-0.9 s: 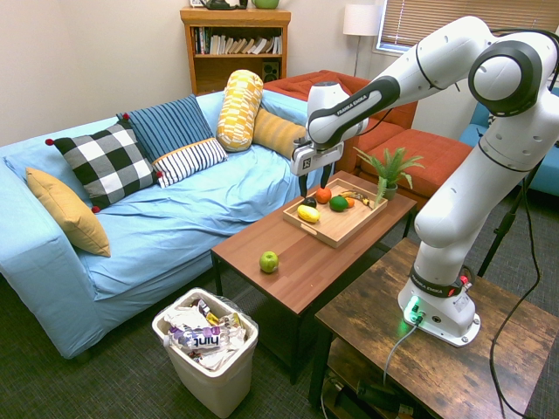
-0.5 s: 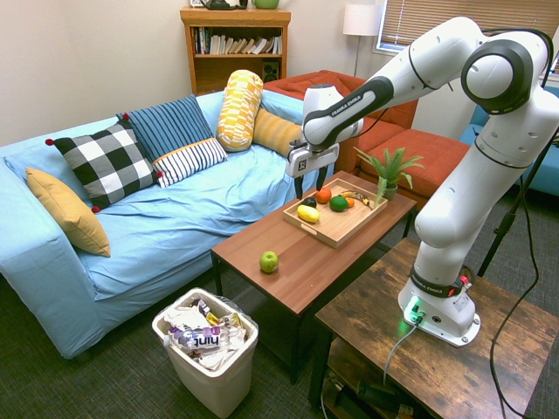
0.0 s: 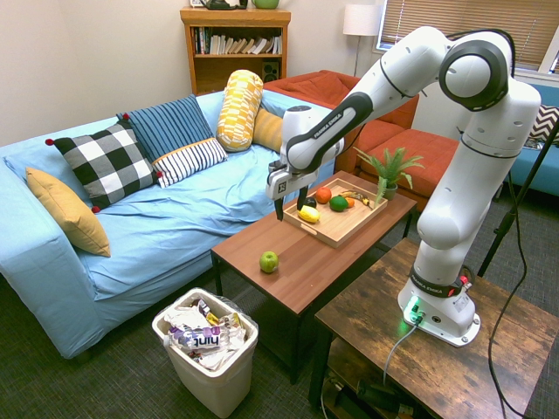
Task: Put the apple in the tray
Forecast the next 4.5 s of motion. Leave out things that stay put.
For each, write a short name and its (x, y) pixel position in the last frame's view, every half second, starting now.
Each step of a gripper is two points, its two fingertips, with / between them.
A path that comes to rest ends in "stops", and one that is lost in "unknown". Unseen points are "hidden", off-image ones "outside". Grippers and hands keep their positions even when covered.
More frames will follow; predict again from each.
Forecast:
green apple: (269, 262) (269, 262) (269, 262) (269, 262) (269, 262) (270, 262) (289, 225) (319, 202) (337, 208) (339, 215)
robot gripper: (280, 220)/(299, 210) (270, 249)/(289, 237) (265, 261)/(285, 249) (261, 267)/(281, 255) (260, 270)/(279, 258) (263, 270)/(279, 258) (282, 231)/(300, 222) (310, 207)/(329, 200) (329, 213)/(346, 207) (332, 219)/(348, 214)

